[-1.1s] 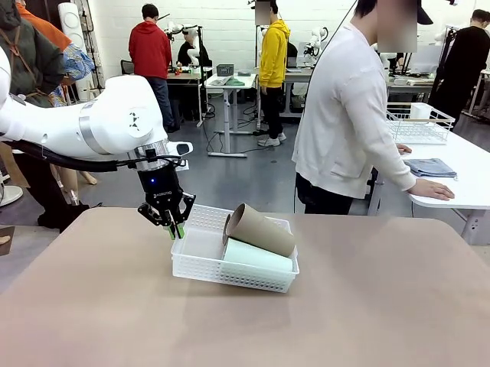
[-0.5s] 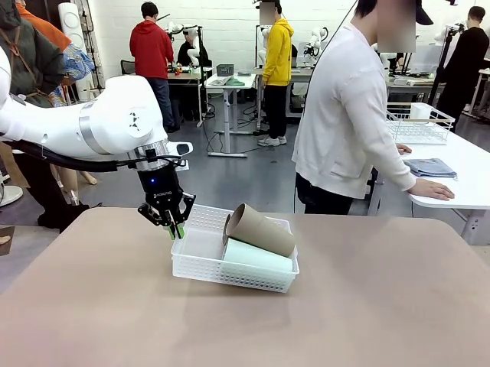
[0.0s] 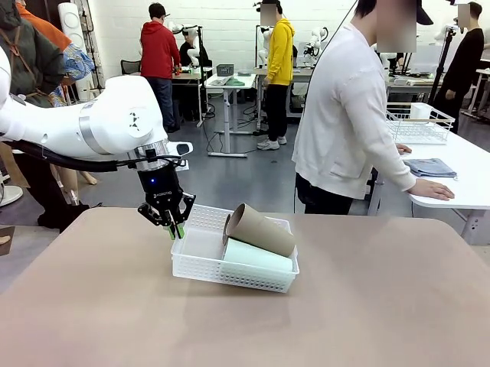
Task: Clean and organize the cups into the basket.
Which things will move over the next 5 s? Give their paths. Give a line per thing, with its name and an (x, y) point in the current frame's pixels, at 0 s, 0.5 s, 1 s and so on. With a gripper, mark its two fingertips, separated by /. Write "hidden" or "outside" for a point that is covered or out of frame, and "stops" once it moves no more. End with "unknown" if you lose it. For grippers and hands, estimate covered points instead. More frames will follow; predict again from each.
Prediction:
white plastic basket: (234, 249) (234, 249) (225, 252) (217, 256) (188, 258) (142, 243) (109, 243) (103, 246) (96, 249) stops
brown cup: (260, 231) (260, 231) (252, 234) (244, 237) (214, 239) (171, 228) (139, 225) (130, 226) (121, 227) stops
mint green cup: (256, 263) (256, 263) (247, 266) (237, 269) (205, 271) (156, 258) (127, 257) (119, 258) (110, 260) stops
robot's left gripper: (180, 237)/(176, 238) (180, 237)/(176, 238) (180, 237)/(176, 238) (178, 240)/(173, 240) (138, 248)/(133, 248) (87, 227)/(82, 226) (51, 232)/(46, 232) (52, 232)/(21, 232) (56, 233)/(19, 232) (58, 226)/(20, 225) (60, 169)/(17, 164)

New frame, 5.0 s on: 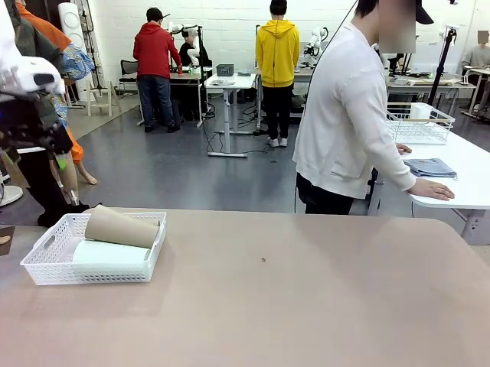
robot's left gripper: (60, 169)/(17, 164) (54, 164)/(9, 158) (54, 156)/(8, 151) (37, 157)/outside outside outside outside stops

